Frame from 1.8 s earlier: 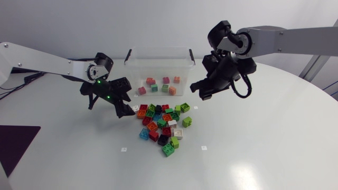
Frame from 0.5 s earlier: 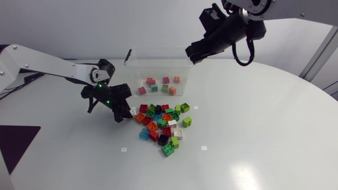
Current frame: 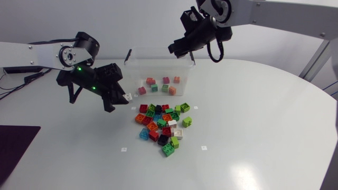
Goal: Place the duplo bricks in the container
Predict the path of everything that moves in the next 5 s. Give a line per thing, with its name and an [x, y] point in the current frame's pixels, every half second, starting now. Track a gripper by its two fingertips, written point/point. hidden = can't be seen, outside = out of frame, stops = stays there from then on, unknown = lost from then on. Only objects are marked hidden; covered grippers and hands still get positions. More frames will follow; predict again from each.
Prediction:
white brick: [127, 97] [128, 84] [133, 73] [141, 56] [148, 48] [148, 73] [148, 88] stops
lime green brick: [185, 107] [185, 107] [185, 107] [185, 107] [185, 107] [185, 107] [185, 107] [185, 107] hidden hidden [189, 87]
robot's left gripper: [126, 99]/[128, 105] [127, 87]/[129, 93] [131, 74]/[134, 81] [140, 50]/[144, 55] [146, 47]/[152, 50] [145, 51]/[158, 58] [134, 41]/[150, 50] [123, 54]/[139, 67] [119, 82]/[131, 101] [123, 103]/[131, 124] [130, 118]/[136, 138]
robot's right gripper: [175, 56]/[181, 54] [169, 60]/[177, 57] [167, 50]/[185, 45] [181, 57]/[201, 49] [188, 84]/[207, 75] [189, 85]/[209, 75] [185, 104]/[202, 93] [184, 113]/[199, 104] [181, 113]/[194, 105] [182, 111]/[188, 107] [187, 98]/[192, 94]

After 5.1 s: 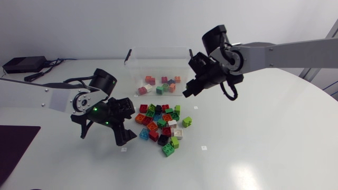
lime green brick: [189, 87] [187, 71] [183, 59] [180, 56] hidden hidden [180, 81] stops
orange brick: [140, 118] [140, 118] [140, 117] [140, 116] [138, 114] [136, 116] [134, 111] [137, 82] [141, 63] [143, 49] [144, 58]
robot's left gripper: [131, 120]/[136, 140] [133, 113]/[140, 130] [133, 108]/[141, 124] [135, 109]/[144, 123] [135, 110]/[143, 121] [134, 115]/[139, 122] [132, 110]/[137, 119] [134, 81]/[141, 89] [137, 61]/[144, 67] [141, 49]/[149, 54] [136, 43]/[151, 53]
robot's right gripper: [188, 92]/[194, 88] [187, 78]/[193, 74] [182, 66]/[188, 62] [178, 64]/[184, 61] [176, 65]/[182, 62] [175, 60]/[181, 57] [171, 62]/[186, 56] [179, 60]/[197, 52] [187, 93]/[204, 82] [191, 109]/[207, 97] [186, 122]/[200, 109]

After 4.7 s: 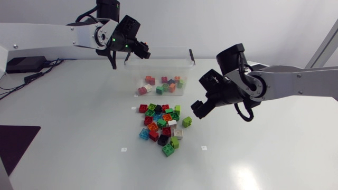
orange brick: [144, 45] [144, 66] [144, 79] [144, 79] [144, 79] hidden hidden hidden hidden hidden [144, 79]
lime green brick: [187, 122] hidden hidden hidden [189, 118] [192, 108] [193, 96] [189, 79] [185, 67] [181, 63] [180, 60]
translucent blue brick: [144, 134] [144, 134] [144, 134] [144, 134] [144, 134] hidden hidden hidden hidden [133, 132] [133, 133]
robot's left gripper: [140, 46]/[149, 52] [128, 33]/[146, 44] [120, 67]/[135, 82] [125, 100]/[135, 117] [134, 123]/[143, 139] [138, 130]/[147, 146] [137, 127]/[147, 141] [136, 125]/[147, 138] [140, 126]/[146, 134] [136, 122]/[143, 131] [129, 118]/[132, 137]
robot's right gripper: [191, 112]/[206, 99] [185, 128]/[200, 115] [182, 127]/[196, 116] [184, 124]/[190, 119] [188, 118]/[194, 114] [191, 107]/[197, 103] [190, 94]/[196, 90] [186, 79]/[193, 75] [181, 67]/[188, 63] [177, 63]/[184, 60] [176, 59]/[182, 56]

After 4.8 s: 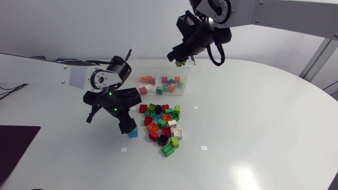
lime green brick: [181, 62] [179, 56] [178, 51] [179, 77] [179, 88] [180, 88] [180, 88] [180, 88] hidden hidden hidden
translucent blue brick: [133, 132] [133, 134] [133, 135] [131, 125] [132, 81] [138, 53] [143, 47] [155, 81] [164, 82] stops
robot's left gripper: [127, 115]/[134, 132] [132, 128]/[131, 148] [133, 134]/[133, 143] [131, 130]/[130, 137] [130, 84]/[132, 90] [136, 53]/[141, 57] [142, 48]/[147, 51] [138, 51]/[151, 58] [121, 46]/[137, 58] [111, 58]/[127, 73] [108, 72]/[123, 92]
robot's right gripper: [176, 62]/[183, 59] [174, 53]/[181, 50] [174, 50]/[180, 48] [171, 52]/[180, 48] [170, 56]/[186, 49] [177, 65]/[195, 56] [182, 95]/[199, 84] [179, 117]/[195, 104] [175, 129]/[193, 119] [173, 135]/[190, 127] [176, 136]/[190, 130]

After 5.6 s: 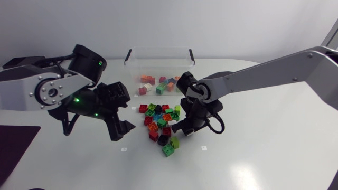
white brick: [180, 131] hidden hidden hidden hidden hidden hidden hidden hidden [166, 90] [166, 90]
red brick: [154, 136] [154, 136] [154, 136] [154, 136] [153, 137] [151, 133] [145, 115] [140, 88] [141, 65] [144, 51] [149, 75]
robot's left gripper: [127, 109]/[134, 131] [139, 122]/[147, 142] [145, 129]/[157, 146] [144, 128]/[156, 141] [149, 133]/[156, 140] [147, 137]/[152, 143] [138, 116]/[143, 122] [134, 83]/[139, 87] [135, 54]/[141, 58] [139, 45]/[145, 48] [144, 43]/[152, 46]
robot's right gripper: [186, 136]/[193, 134] [194, 122]/[201, 119] [196, 118]/[203, 116] [199, 116]/[206, 114] [202, 105]/[209, 103] [195, 79]/[202, 78] [182, 69]/[189, 68] [176, 61]/[183, 60] [169, 59]/[186, 57] [178, 54]/[199, 50] [182, 82]/[202, 75]

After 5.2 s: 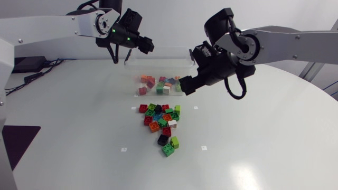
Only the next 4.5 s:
lime green brick: [177, 110] [177, 110] [177, 110] [179, 109] [185, 104] [191, 99] [195, 91] [189, 73] [182, 62] [178, 65]
red brick: [143, 108] [143, 108] [143, 108] [143, 108] [143, 108] [143, 108] [143, 109] [140, 110] [135, 105] [134, 93]
robot's left gripper: [145, 45]/[155, 50] [137, 41]/[152, 49] [132, 68]/[139, 84] [132, 85]/[133, 102] [136, 97]/[135, 114] [139, 103]/[138, 119] [144, 105]/[143, 120] [141, 114]/[140, 120] [135, 105]/[134, 112] [132, 96]/[132, 104]
robot's right gripper: [181, 93]/[200, 84] [175, 109]/[193, 103] [172, 111]/[189, 106] [175, 114]/[185, 111] [180, 115]/[185, 114] [188, 105]/[193, 104] [193, 96]/[198, 95] [187, 74]/[193, 73] [176, 64]/[182, 63] [174, 57]/[180, 56]

